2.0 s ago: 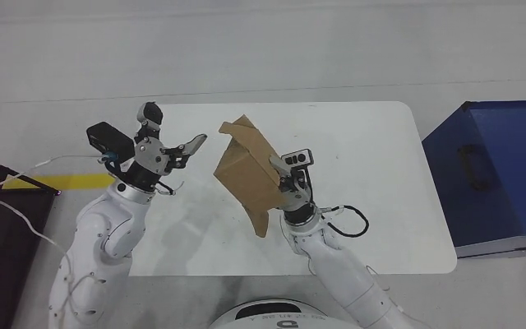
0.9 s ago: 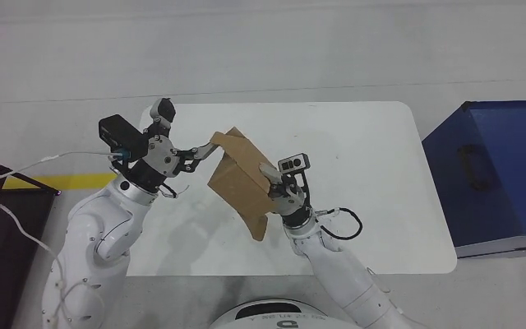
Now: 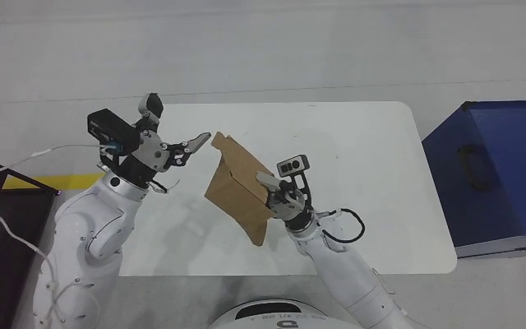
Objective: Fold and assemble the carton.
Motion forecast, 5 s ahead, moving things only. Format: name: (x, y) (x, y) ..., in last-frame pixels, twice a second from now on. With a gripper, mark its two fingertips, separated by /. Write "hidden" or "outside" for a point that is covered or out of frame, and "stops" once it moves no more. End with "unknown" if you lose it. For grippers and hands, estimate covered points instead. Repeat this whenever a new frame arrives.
brown cardboard carton: (242, 187) (243, 187) (247, 188) (246, 186) (245, 192) (257, 191) (269, 188) (269, 189) (261, 193) stops
robot's left gripper: (153, 95)/(212, 136) (177, 107)/(226, 149) (189, 114)/(233, 163) (183, 113)/(229, 160) (181, 135)/(210, 169) (175, 135)/(182, 150) (215, 172)/(170, 115) (221, 164)/(165, 103) (236, 165)/(185, 94) (246, 181)/(207, 107) (233, 180)/(191, 103)
robot's right gripper: (256, 172)/(256, 172) (258, 171)/(258, 172) (260, 171)/(260, 172) (261, 170)/(261, 171) (252, 187)/(251, 187) (264, 179)/(263, 179) (286, 176)/(286, 176) (284, 176)/(283, 176) (275, 180)/(275, 180) stops

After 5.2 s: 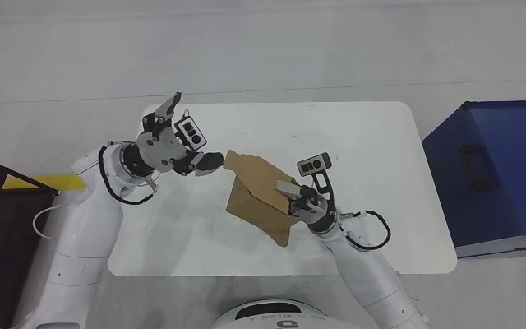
brown cardboard carton: (262, 196) (260, 197) (262, 200) (266, 202) (269, 199) (271, 196) (274, 194) (277, 193) (279, 192) (285, 191) (285, 189)
robot's left gripper: (224, 165)/(176, 92) (242, 170)/(204, 97) (249, 186)/(217, 110) (254, 198)/(232, 129) (254, 202)/(241, 143) (234, 190)/(206, 126) (228, 137)/(167, 56) (257, 160)/(233, 94) (256, 172)/(236, 108) (257, 173)/(236, 109) (239, 190)/(241, 153)
robot's right gripper: (275, 182)/(275, 182) (274, 184)/(273, 184) (274, 185)/(273, 186) (278, 184)/(278, 185) (280, 184)/(279, 184) (285, 182)/(284, 183) (285, 180)/(284, 180) (289, 178)/(288, 178) (293, 174)/(292, 174) (302, 173)/(302, 174) (298, 171)/(297, 171)

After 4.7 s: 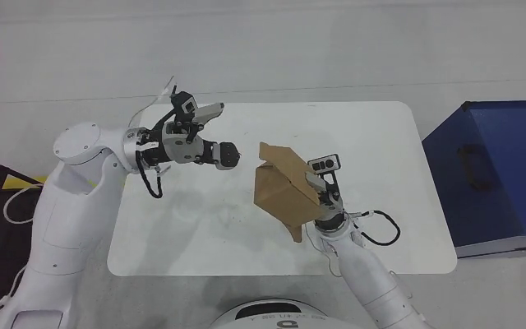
brown cardboard carton: (288, 189) (283, 190) (280, 190) (280, 190) (281, 189) (281, 191) (279, 191) (276, 192) (279, 187) (279, 182) (283, 181)
robot's left gripper: (239, 158)/(222, 105) (242, 191)/(247, 157) (235, 184)/(242, 146) (238, 193)/(254, 161) (240, 200)/(258, 171) (241, 201)/(261, 173) (243, 205)/(266, 178) (246, 206)/(269, 180) (236, 193)/(251, 161) (207, 173)/(195, 129) (194, 175)/(175, 133)
robot's right gripper: (306, 173)/(305, 173) (294, 172)/(293, 172) (289, 176)/(289, 176) (297, 174)/(297, 174) (297, 171)/(296, 172) (296, 172)/(295, 173) (293, 171)/(292, 171) (290, 174)/(289, 174) (292, 174)/(292, 174) (296, 166)/(295, 166) (268, 170)/(268, 170)

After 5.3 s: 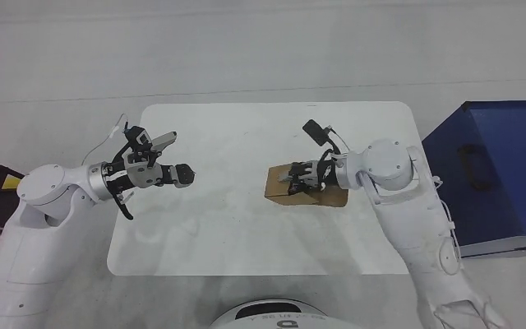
brown cardboard carton: (298, 184) (298, 180) (304, 180) (310, 180) (315, 179) (315, 179) (312, 177) (308, 164) (300, 157) (290, 167) (290, 168)
robot's right gripper: (277, 178)/(277, 178) (272, 179)/(291, 178) (267, 147)/(305, 160) (310, 146)/(336, 171) (322, 170)/(349, 202) (332, 175)/(345, 192) (324, 186)/(327, 189) (331, 148)/(332, 148) (318, 146)/(318, 146) (287, 150)/(315, 160) (311, 158)/(332, 169)

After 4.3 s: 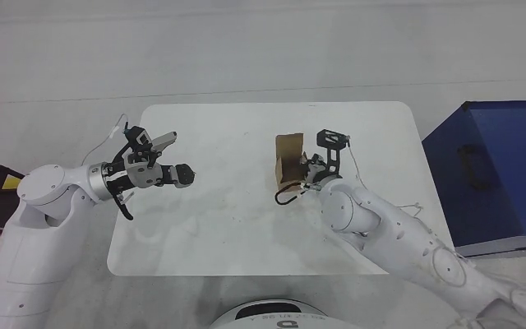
robot's left gripper: (194, 175)/(175, 133) (194, 175)/(175, 133) (194, 175)/(175, 133) (194, 175)/(175, 133) (194, 175)/(175, 133) (199, 197)/(215, 172) (238, 174)/(266, 165) (253, 170)/(283, 164) (268, 169)/(290, 167) (279, 163)/(280, 163) (246, 163)/(272, 161)
robot's right gripper: (297, 157)/(311, 160) (310, 146)/(334, 162) (299, 164)/(317, 171) (296, 166)/(308, 168) (300, 171)/(304, 171) (293, 170)/(311, 177) (298, 164)/(309, 175) (299, 161)/(310, 172) (296, 164)/(307, 174) (308, 150)/(317, 166) (301, 151)/(311, 170)

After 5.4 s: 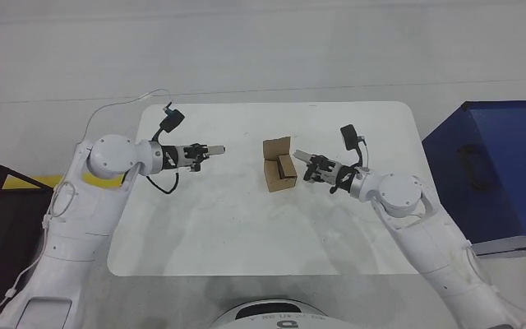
robot's left gripper: (199, 162)/(226, 149) (214, 159)/(239, 142) (227, 135)/(249, 129) (267, 137)/(281, 135) (271, 161)/(283, 158) (273, 167)/(286, 167) (273, 166)/(287, 166) (273, 167)/(287, 165) (275, 167)/(290, 167) (276, 167)/(291, 166) (265, 142)/(275, 133)
robot's right gripper: (294, 151)/(306, 170) (292, 152)/(306, 175) (297, 149)/(305, 165) (289, 177)/(299, 186) (283, 176)/(290, 188) (286, 172)/(297, 181) (286, 179)/(295, 183) (279, 182)/(289, 185) (282, 180)/(292, 182) (277, 176)/(284, 178) (287, 163)/(298, 168)

